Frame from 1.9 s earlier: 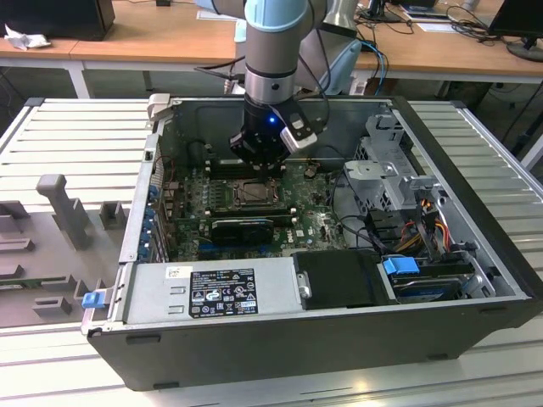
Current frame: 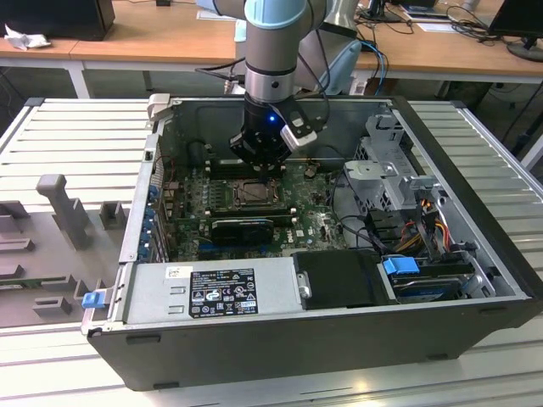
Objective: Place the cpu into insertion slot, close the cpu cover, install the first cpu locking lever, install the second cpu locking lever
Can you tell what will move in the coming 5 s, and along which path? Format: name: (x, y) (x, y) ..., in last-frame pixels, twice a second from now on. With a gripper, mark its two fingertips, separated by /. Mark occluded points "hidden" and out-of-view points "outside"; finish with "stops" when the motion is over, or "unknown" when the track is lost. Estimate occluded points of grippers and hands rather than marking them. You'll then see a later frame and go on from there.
gripper: (263, 180)/(262, 180) (262, 176)/(262, 176) (260, 171)/(260, 171) (259, 168)/(259, 168) (256, 163)/(256, 163) (256, 165)/(256, 165) (258, 167)/(257, 168) (260, 170)/(260, 170) (261, 173)/(261, 173) stops

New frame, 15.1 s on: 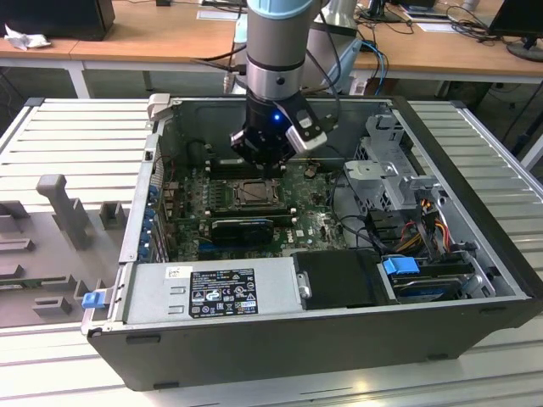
second metal CPU locking lever: (255, 196) (255, 196) (255, 196) (255, 196) (255, 198) (254, 201) stops
gripper: (266, 178)/(266, 178) (268, 190)/(268, 190) (267, 193)/(267, 193) (265, 195)/(265, 195) (251, 200)/(251, 200) (247, 206)/(247, 206) (239, 206)/(238, 206) (234, 208)/(234, 208) (233, 208)/(233, 208) (231, 207)/(230, 207) (230, 201)/(230, 201)

